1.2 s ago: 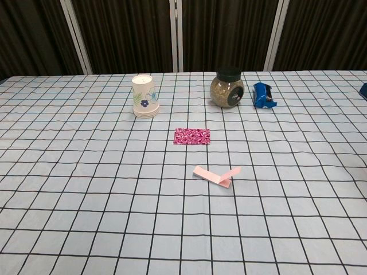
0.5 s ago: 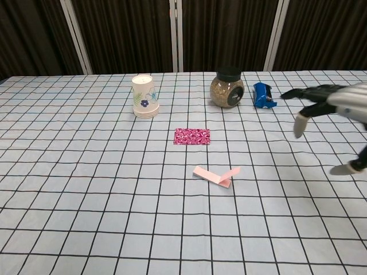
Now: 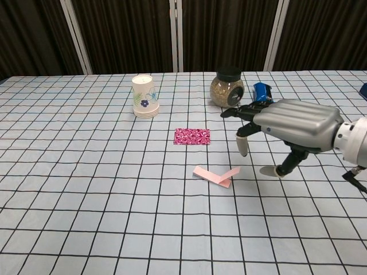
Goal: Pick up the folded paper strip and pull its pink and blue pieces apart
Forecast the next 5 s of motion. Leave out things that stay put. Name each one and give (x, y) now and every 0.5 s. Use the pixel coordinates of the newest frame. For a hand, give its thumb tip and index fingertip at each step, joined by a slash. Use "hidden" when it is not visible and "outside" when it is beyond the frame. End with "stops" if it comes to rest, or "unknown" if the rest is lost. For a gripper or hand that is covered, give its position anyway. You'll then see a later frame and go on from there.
pink paper strip: (227, 176) (228, 177) (227, 178) (219, 177) (216, 174) (221, 177) (221, 174) (213, 157) (203, 128) (193, 96) (188, 81)
blue paper strip with pink side: (212, 177) (212, 177) (212, 178) (212, 178) (212, 178) (212, 178) (212, 178) (209, 168) (202, 146) (191, 118) (186, 105)
right robot hand: (261, 170)/(244, 156) (256, 183)/(241, 170) (247, 177)/(239, 171) (236, 175)/(224, 168) (229, 172)/(210, 159) (224, 172)/(206, 159) (220, 169)/(215, 166) (211, 151)/(208, 150) (200, 122)/(197, 121) (189, 89)/(187, 88) (184, 72)/(182, 71)

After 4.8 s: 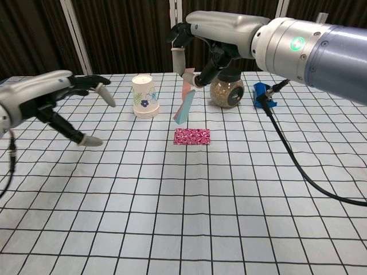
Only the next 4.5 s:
pink paper strip: (188, 84) (190, 77) (188, 76) (185, 78) (182, 78) (183, 77) (187, 72) (231, 68) (213, 123) (213, 123)
blue paper strip with pink side: (184, 107) (188, 101) (187, 101) (185, 102) (180, 99) (177, 98) (170, 99) (131, 111) (133, 156) (133, 156)
left robot hand: (102, 142)/(114, 105) (154, 126)/(160, 100) (173, 111)/(177, 96) (179, 109)/(182, 95) (179, 108)/(177, 97) (179, 108)/(175, 96) (170, 110)/(168, 100) (134, 116)/(131, 109) (116, 125)/(117, 72) (28, 97)/(28, 30)
right robot hand: (183, 76)/(181, 75) (185, 68)/(183, 66) (183, 67)/(182, 66) (181, 69)/(179, 69) (178, 69)/(176, 68) (181, 66)/(179, 66) (190, 59)/(188, 59) (228, 57)/(226, 57) (280, 93)/(248, 27) outside

